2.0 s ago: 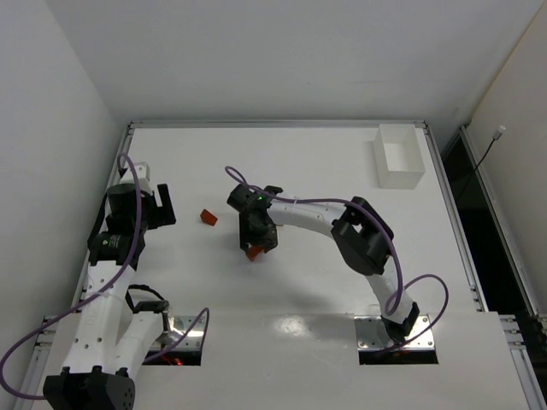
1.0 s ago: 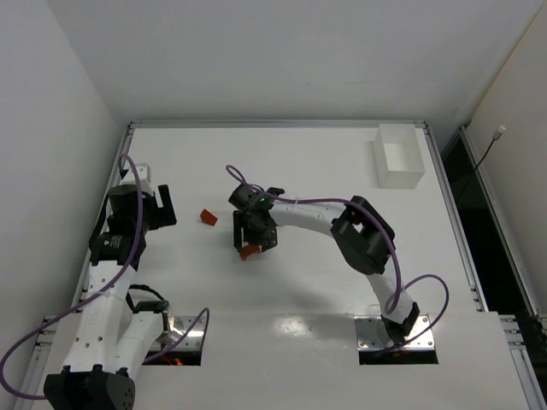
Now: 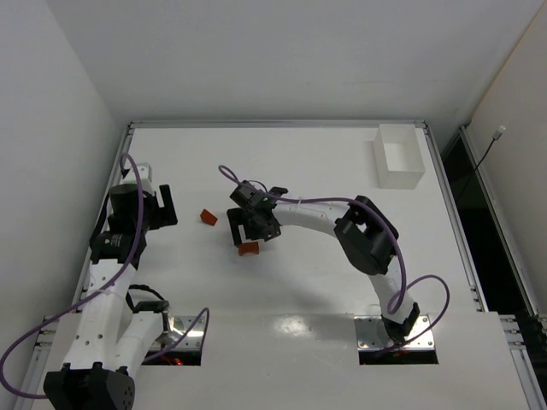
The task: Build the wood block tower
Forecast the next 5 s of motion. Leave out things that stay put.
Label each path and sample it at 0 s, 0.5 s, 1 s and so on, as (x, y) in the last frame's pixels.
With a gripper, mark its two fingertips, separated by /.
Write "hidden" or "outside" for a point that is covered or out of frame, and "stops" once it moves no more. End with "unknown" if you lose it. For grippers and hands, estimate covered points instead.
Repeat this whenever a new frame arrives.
red-brown arch block: (249, 249) (249, 249) (249, 249) (250, 249) (259, 246) (279, 204) (293, 181) (292, 178) (283, 183) (281, 186) (279, 189)
robot's left gripper: (147, 212)/(173, 209) (147, 211)/(173, 208) (147, 211)/(173, 208) (147, 211)/(173, 208) (147, 211)/(173, 208) (150, 211)/(182, 210) stops
robot's right gripper: (238, 245)/(262, 240) (237, 248)/(261, 241) (238, 248)/(262, 242) (240, 249)/(259, 244) (249, 245)/(264, 239) (270, 220)/(278, 206) (288, 196)/(288, 181) (286, 186)/(283, 171) (278, 197)/(274, 183) (278, 199)/(275, 185) (275, 201)/(272, 188)

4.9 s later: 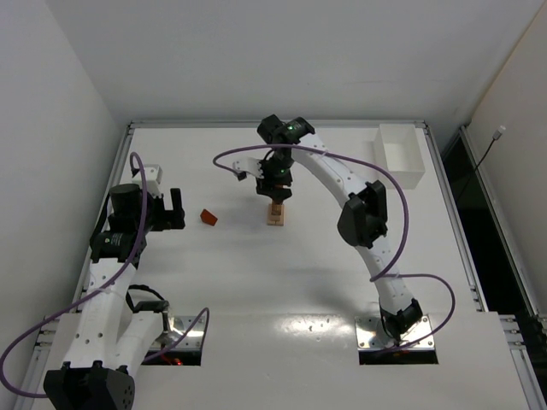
robot's left gripper: (154, 212)/(185, 212) (154, 212)/(185, 212) (154, 212)/(185, 212) (153, 212)/(184, 212) (153, 212)/(184, 212) (153, 212)/(184, 212) (153, 212)/(184, 212) (177, 213)/(193, 212) (202, 210)/(212, 209) (208, 212)/(211, 212) (211, 206)/(212, 206)
robot's right gripper: (276, 201)/(273, 187) (275, 204)/(273, 191) (276, 205)/(274, 192) (275, 205)/(274, 192) (275, 206)/(273, 192) (274, 211)/(270, 187) (263, 193)/(265, 167) (302, 152)/(322, 128) (322, 148)/(345, 128) (328, 146)/(351, 128) (319, 155)/(335, 142)

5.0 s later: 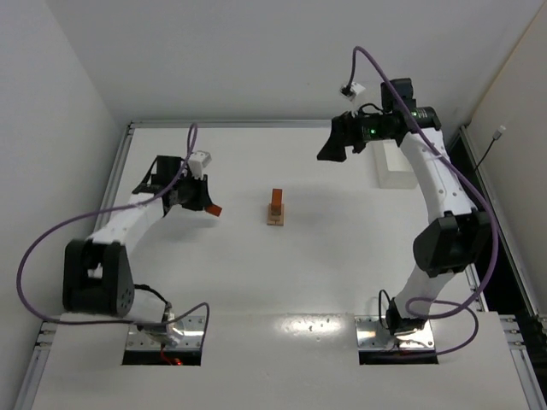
red-brown triangular block: (213, 209) (228, 207) (243, 203) (243, 198) (240, 197) (239, 196) (240, 195) (241, 195) (241, 195) (239, 197) (265, 189)
robot's left gripper: (212, 204)/(213, 204) (225, 208)/(226, 209) (239, 205)/(239, 206) (240, 199)/(240, 200) (237, 200)/(237, 201) (238, 199)/(238, 200) (238, 198)/(238, 199) (239, 198)/(239, 199) (238, 197)/(239, 198) (231, 186)/(246, 214) (222, 181)/(244, 212)
robot's right gripper: (318, 156)/(332, 144) (301, 158)/(298, 162) (267, 189)/(259, 187) (262, 198)/(253, 197) (256, 193)/(247, 192) (246, 199)/(239, 198) (244, 198)/(239, 197) (243, 199)/(237, 198) (242, 198)/(238, 198) (242, 200)/(239, 200) (270, 196)/(267, 196)

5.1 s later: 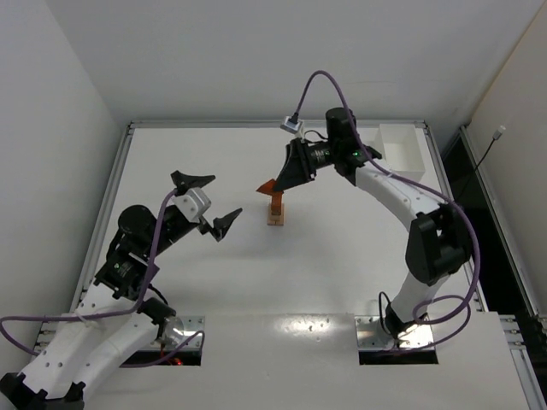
red-brown triangular block: (269, 188) (293, 179) hidden hidden (345, 221) (344, 224) (344, 225) (344, 225) (340, 217) (335, 207) (303, 167)
robot's left gripper: (221, 180)/(244, 209) (214, 181)/(241, 200) (208, 180)/(237, 191) (203, 182)/(234, 190) (199, 182)/(229, 188) (200, 182)/(231, 189) (202, 183)/(232, 190) (205, 185)/(234, 192) (206, 185)/(235, 192) (207, 184)/(236, 190) (200, 186)/(231, 191)
robot's right gripper: (274, 192)/(272, 192) (320, 190)/(326, 186) (346, 210)/(353, 207) (343, 210)/(350, 208) (340, 219)/(348, 217) (332, 220)/(344, 217) (337, 224)/(347, 220) (336, 225)/(347, 219) (338, 225)/(346, 220) (341, 223)/(345, 221) (304, 166)/(311, 166)

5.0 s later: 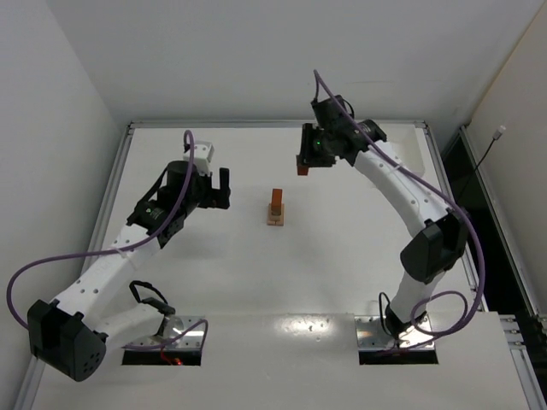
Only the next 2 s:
red-brown triangular block: (303, 166) (283, 184) (278, 193) stops
robot's left gripper: (200, 186)/(230, 191) (192, 187)/(223, 191) (189, 189)/(220, 192) stops
robot's right gripper: (300, 163)/(306, 164) (275, 184)/(281, 184) (275, 190)/(282, 191) (273, 193)/(280, 194) (271, 193)/(279, 194)

